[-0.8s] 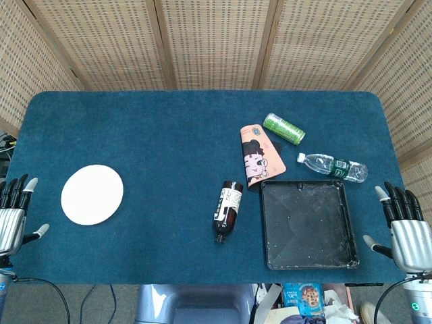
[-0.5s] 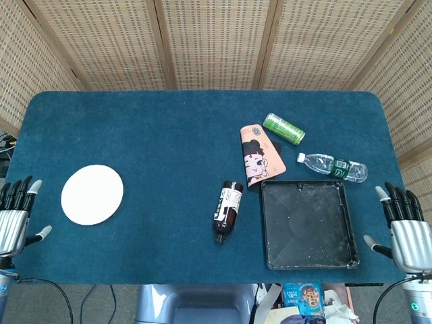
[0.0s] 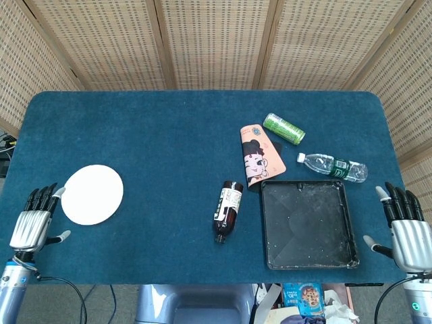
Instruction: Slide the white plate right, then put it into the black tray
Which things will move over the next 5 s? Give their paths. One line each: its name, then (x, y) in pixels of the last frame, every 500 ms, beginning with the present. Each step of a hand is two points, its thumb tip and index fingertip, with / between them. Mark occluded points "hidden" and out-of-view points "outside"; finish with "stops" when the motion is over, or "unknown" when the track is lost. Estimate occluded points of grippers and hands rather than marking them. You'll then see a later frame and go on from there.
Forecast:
white plate: (92, 194) (92, 194) (92, 194) (94, 184) (94, 173) (144, 185) (187, 208) (194, 223) (189, 225) stops
left robot hand: (70, 232)/(64, 188) (84, 229)/(83, 199) (87, 225)/(87, 197) (84, 211)/(86, 202) (86, 200)/(84, 196) (125, 208)/(125, 205) (160, 225)/(160, 222) (167, 242)/(182, 228) (155, 243)/(179, 209) (130, 230)/(150, 188) (72, 205)/(62, 157)
right robot hand: (365, 236)/(377, 187) (364, 236)/(376, 187) (364, 236)/(376, 186) (363, 236)/(375, 186) (361, 236)/(373, 186) (362, 235)/(375, 186) (364, 235)/(376, 185) (364, 235)/(376, 186) (362, 236)/(371, 188) (356, 238)/(359, 189) (298, 251)/(272, 218)

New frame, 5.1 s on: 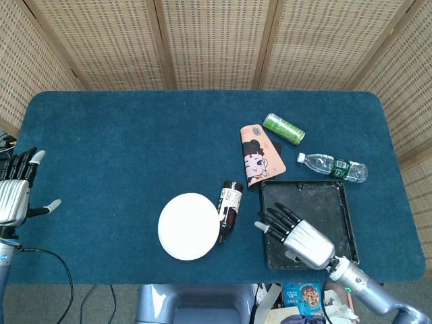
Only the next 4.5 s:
white plate: (189, 226) (189, 226) (189, 226) (189, 226) (185, 224) (189, 218) (239, 181) (282, 189) (300, 202) (310, 218)
left robot hand: (60, 200)/(45, 151) (56, 199)/(39, 149) (56, 198)/(39, 149) (56, 198)/(39, 148) (57, 199)/(41, 149) (59, 200)/(44, 151) (65, 204)/(53, 155) (70, 207)/(59, 158) (70, 208)/(60, 159) (71, 210)/(62, 161)
right robot hand: (286, 253)/(255, 223) (217, 250)/(200, 246) (201, 248)/(182, 245) (197, 246)/(185, 244) (195, 242)/(185, 240) (196, 231)/(186, 228) (248, 196)/(240, 190) (295, 203)/(288, 196) (313, 211)/(307, 207) (333, 238)/(313, 206)

